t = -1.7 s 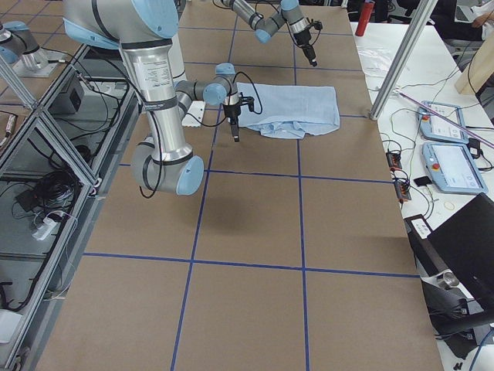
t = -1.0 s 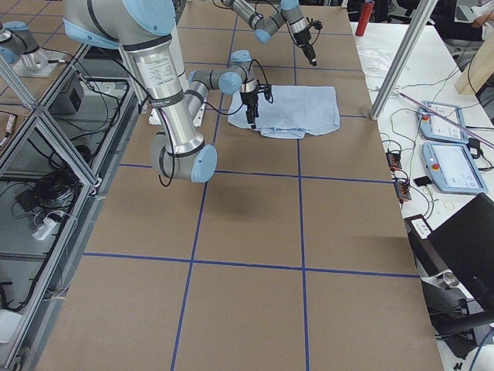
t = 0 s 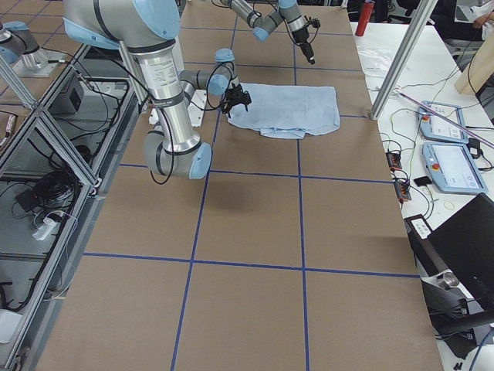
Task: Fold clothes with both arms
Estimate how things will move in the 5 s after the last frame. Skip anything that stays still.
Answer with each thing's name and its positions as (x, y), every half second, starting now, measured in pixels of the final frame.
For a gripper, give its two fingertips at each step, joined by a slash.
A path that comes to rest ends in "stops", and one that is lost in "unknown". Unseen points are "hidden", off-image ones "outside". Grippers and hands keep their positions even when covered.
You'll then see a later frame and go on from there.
robot's right gripper: (246, 112)/(231, 118) (241, 112)/(225, 117) (239, 114)/(223, 118) (237, 116)/(223, 120) (233, 119)/(228, 120) (233, 118)/(233, 118) (233, 115)/(233, 115) (236, 115)/(230, 117) (239, 114)/(228, 117) (239, 114)/(228, 117) (234, 116)/(233, 116)

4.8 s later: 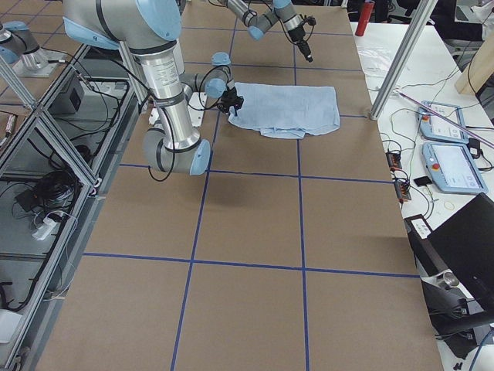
light blue shirt: (285, 110) (285, 110) (285, 110) (285, 110) (285, 110) (285, 110) (283, 109) (277, 107) (275, 106) (280, 105) (285, 105)
robot's left gripper: (309, 60)/(312, 62) (309, 60)/(312, 62) (300, 66)/(303, 67) (262, 78)/(265, 79) (239, 83)/(243, 85) (236, 84)/(239, 86) (236, 86)/(237, 87) (235, 78)/(235, 78) (232, 51)/(232, 51) (262, 51)/(262, 51) (288, 59)/(288, 59)
robot's right gripper: (237, 115)/(230, 117) (233, 116)/(233, 116) (233, 114)/(233, 114) (233, 112)/(233, 112) (233, 112)/(232, 112) (233, 112)/(232, 112) (233, 111)/(233, 111) (230, 107)/(230, 107) (230, 94)/(230, 94) (264, 88)/(264, 88) (294, 92)/(294, 92)

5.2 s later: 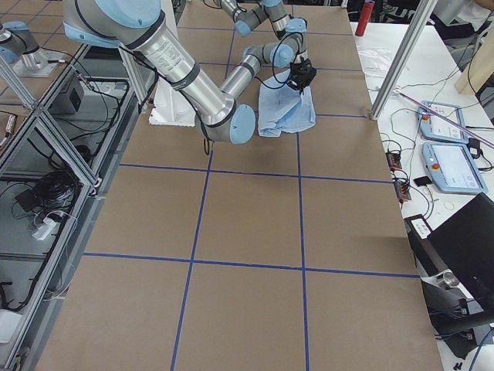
robot's left gripper: (298, 65)/(298, 65) (313, 74)/(313, 74) (318, 76)/(319, 76) (325, 63)/(329, 66) (320, 41)/(320, 45) (318, 10)/(315, 15) outside outside outside stops
robot's right gripper: (301, 95)/(301, 95) (310, 107)/(309, 108) (325, 106)/(316, 110) (338, 112)/(323, 121) (339, 147)/(328, 162) (329, 191)/(328, 212) (303, 211)/(307, 236) (298, 206)/(303, 231) stops

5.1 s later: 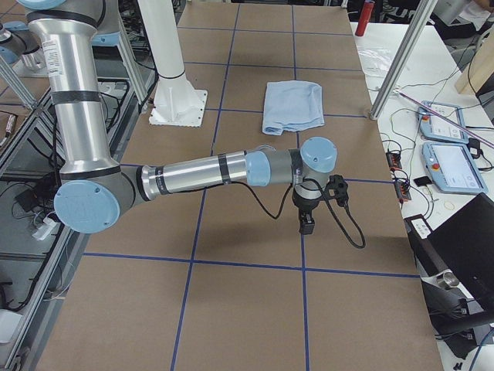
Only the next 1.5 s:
robot's right gripper: (298, 205)/(303, 231) (297, 203)/(302, 228) (295, 204)/(300, 229) (286, 214)/(289, 240)

